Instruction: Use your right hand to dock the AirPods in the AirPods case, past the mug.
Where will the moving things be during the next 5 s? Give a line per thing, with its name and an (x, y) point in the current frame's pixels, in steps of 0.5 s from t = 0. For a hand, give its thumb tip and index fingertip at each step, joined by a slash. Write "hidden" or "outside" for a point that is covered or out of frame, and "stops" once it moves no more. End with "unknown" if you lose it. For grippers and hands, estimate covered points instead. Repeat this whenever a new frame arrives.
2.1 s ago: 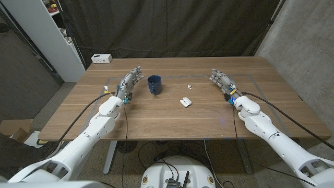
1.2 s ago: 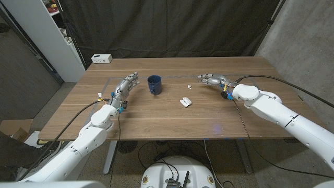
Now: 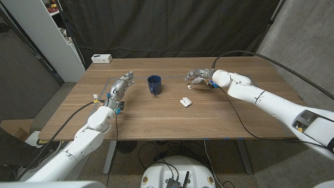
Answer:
right robot hand: (191, 84)/(185, 80) (190, 85)/(185, 83) (190, 85)/(185, 84) (191, 85)/(185, 84) (191, 85)/(185, 85) (190, 86)/(185, 87) (188, 87)/(182, 89) (188, 88)/(180, 89) (189, 89)/(181, 87) (184, 87)/(181, 82) (184, 88)/(180, 85)

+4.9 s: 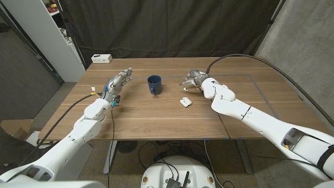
white AirPod earbud: (186, 89) (186, 89) (186, 89) (186, 89) (186, 90) (185, 91) (184, 92) (184, 94) (184, 94) (184, 95) (184, 98)
right robot hand: (184, 88)/(180, 85) (184, 88)/(181, 86) (185, 89)/(182, 86) (185, 89)/(181, 88) (185, 89)/(182, 88) (186, 90)/(183, 89) (185, 92)/(182, 91) (184, 93)/(182, 93) (184, 93)/(181, 93) (184, 94)/(181, 93) (185, 97)/(182, 96)

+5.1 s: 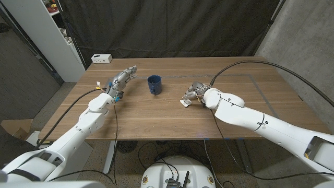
right robot hand: (185, 98)/(182, 97) (185, 100)/(183, 98) (185, 102)/(184, 99) stops

